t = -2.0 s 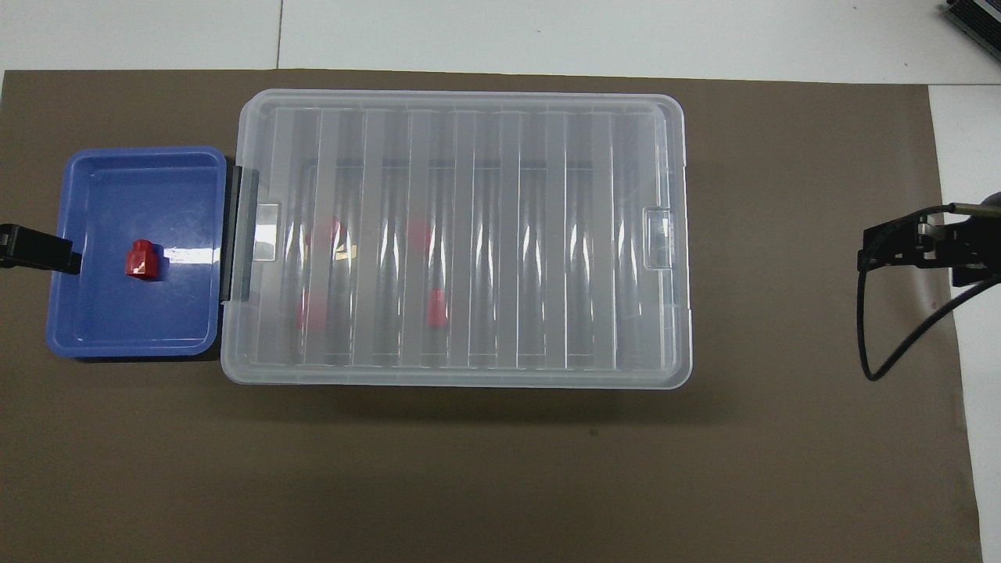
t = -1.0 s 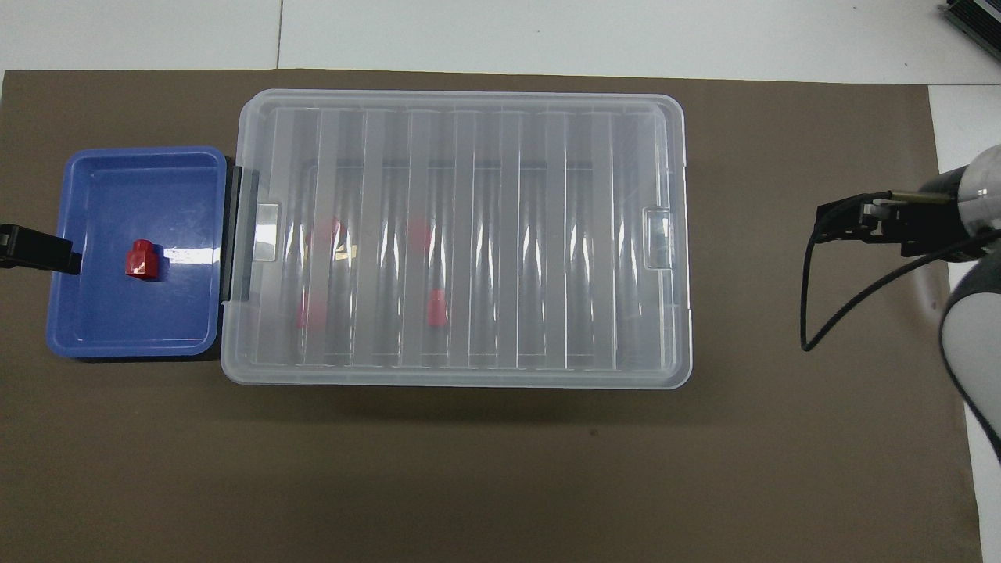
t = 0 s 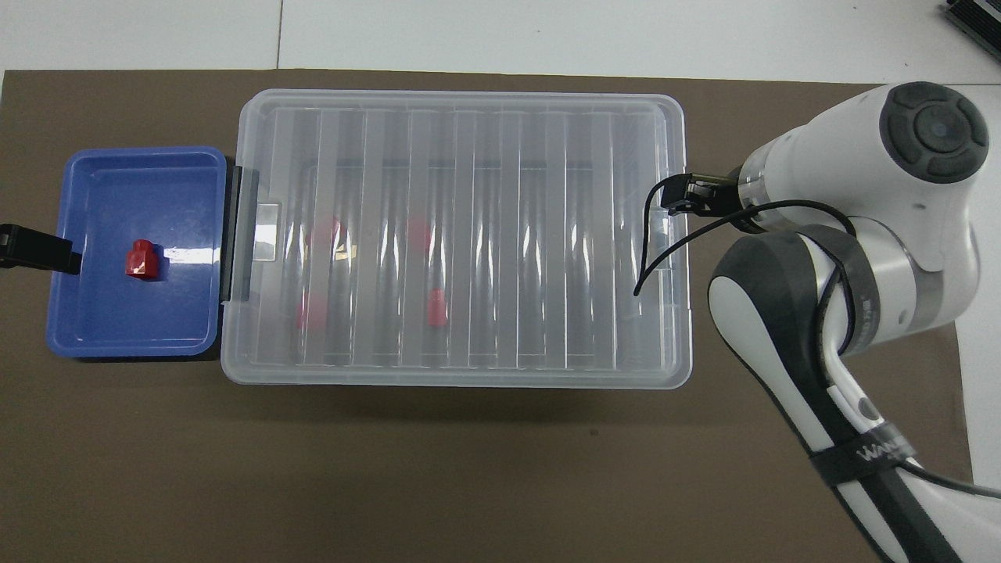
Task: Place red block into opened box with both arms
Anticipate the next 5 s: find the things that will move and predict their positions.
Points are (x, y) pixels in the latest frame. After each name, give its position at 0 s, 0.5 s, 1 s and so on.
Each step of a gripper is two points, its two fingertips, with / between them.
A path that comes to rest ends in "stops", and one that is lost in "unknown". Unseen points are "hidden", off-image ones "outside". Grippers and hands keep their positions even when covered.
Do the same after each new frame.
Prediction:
clear ribbed plastic lid: (460, 238) (460, 238) (460, 238) (460, 238) (464, 238) (497, 238) (550, 238) (588, 239) (615, 239) (631, 239) (639, 239)
red block: (142, 260) (142, 260) (142, 260) (142, 260) (142, 260) (142, 260) (142, 260) (142, 260) (142, 260) (143, 260) (169, 252)
robot's left gripper: (68, 262)/outside (68, 262)/outside (68, 262)/outside (68, 262)/outside (68, 262)/outside (65, 256)/outside (105, 235)/(30, 234) (142, 255)/(80, 253) (165, 258)/(110, 260) (155, 261)/(135, 261) (132, 245)/(111, 249)
robot's right gripper: (741, 223)/(676, 208) (733, 224)/(668, 211) (727, 226)/(662, 214) (717, 233)/(653, 222) (727, 242)/(663, 235) (772, 238)/(706, 240) (823, 229)/(758, 240) (856, 226)/(793, 243) (880, 225)/(818, 246) (895, 226)/(833, 246) (904, 225)/(842, 246)

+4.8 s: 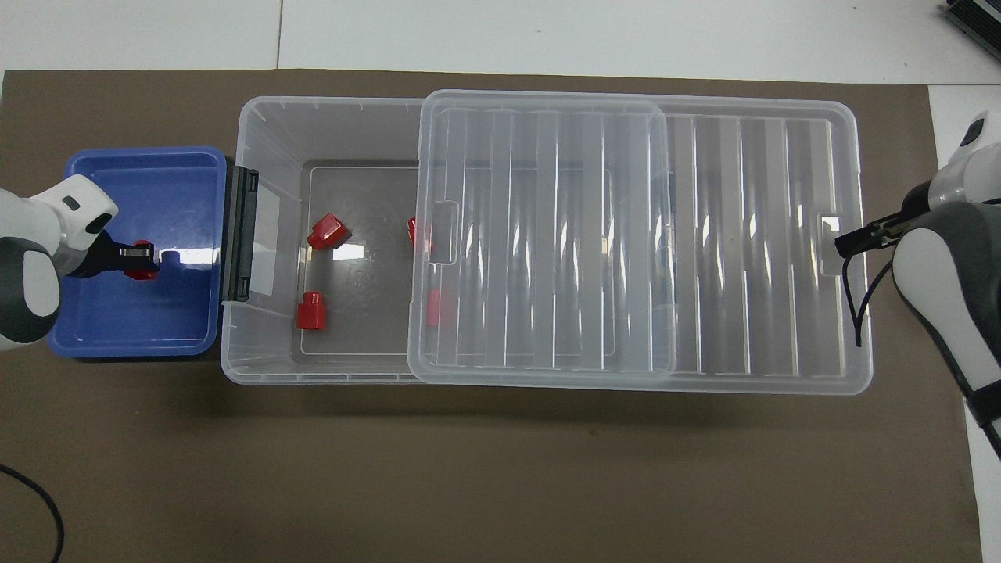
red block: (141, 260) (219, 239) (297, 232) (360, 270) (369, 273) (370, 268) stops
robot's left gripper: (150, 261)/(129, 262) (138, 221)/(113, 231) (323, 218)/(301, 233) (372, 263)/(352, 274) (379, 266)/(360, 276) (378, 262)/(360, 270) (383, 259)/(349, 274) (358, 224)/(307, 250) (258, 227)/(191, 244) (124, 229)/(41, 238) (124, 227)/(40, 236)
robot's right gripper: (904, 227)/(842, 247) (903, 221)/(834, 236) (898, 229)/(819, 227) (944, 231)/(858, 221) (944, 244)/(858, 233) (941, 257)/(856, 246) (949, 259)/(863, 247) (950, 259)/(865, 247) (959, 259)/(874, 246) (964, 235)/(887, 219) (953, 227)/(911, 217)

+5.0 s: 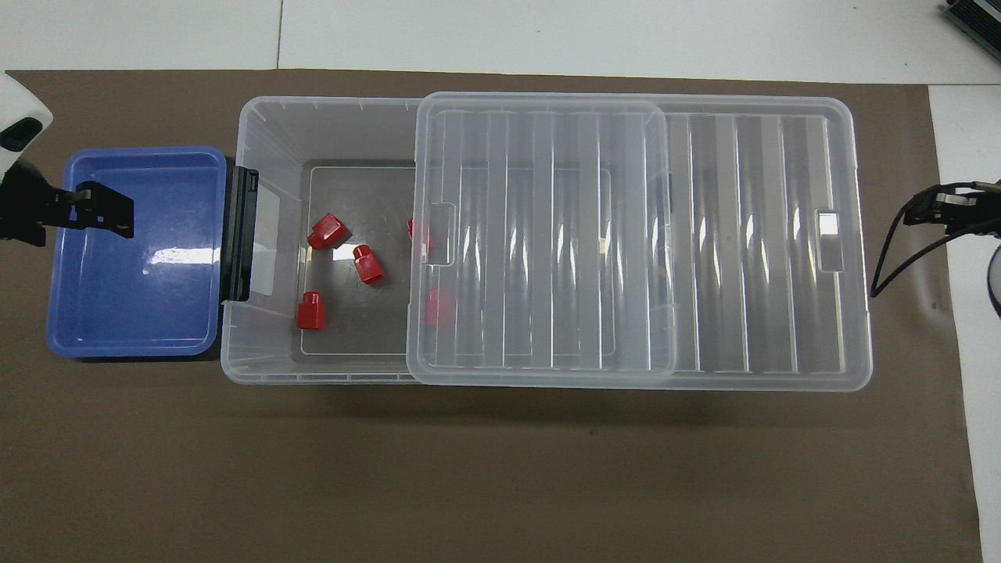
clear ribbed plastic lid: (638, 239) (638, 239) (617, 239) (561, 239) (526, 238) (505, 238) (488, 238) (476, 238) (466, 238) stops
robot's left gripper: (123, 227)/(38, 236) (109, 261)/(23, 272) (101, 263)/(16, 277) (88, 275)/outside (108, 278)/(24, 292) (101, 279)/(16, 294) stops
robot's right gripper: (949, 226)/(909, 217) (896, 220)/(881, 217) (840, 222)/(840, 222) (786, 221)/(786, 221) (753, 225)/(752, 225) (729, 230)/(729, 230) (713, 231)/(713, 231) (702, 234)/(701, 234) (694, 234)/(693, 234) (693, 233)/(688, 233) (807, 236)/(754, 230)

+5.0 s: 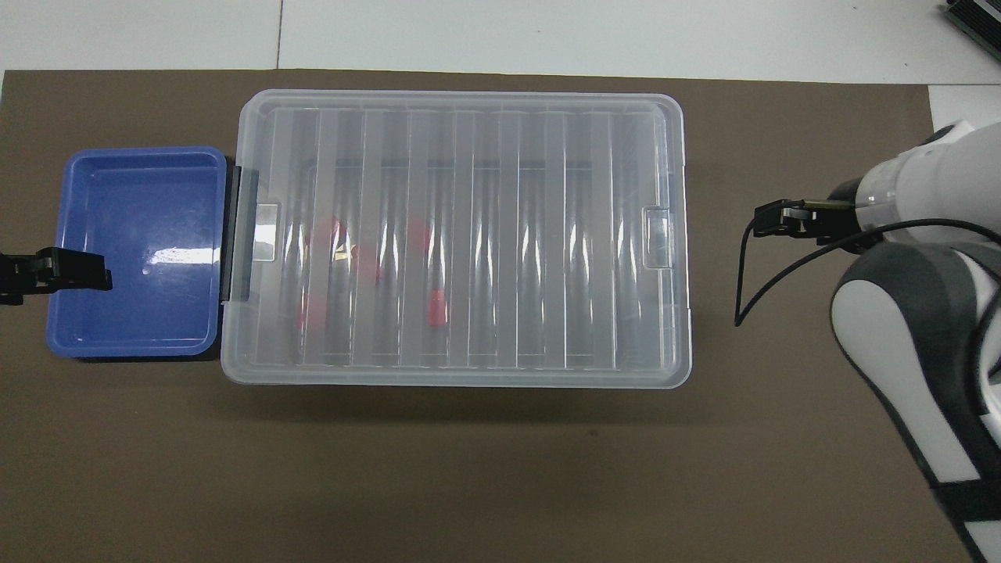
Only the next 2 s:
robot's right gripper: (823, 237)/(765, 230) (920, 241)/(838, 231) (963, 250)/(875, 237) (962, 267)/(875, 253) (961, 267)/(874, 253)

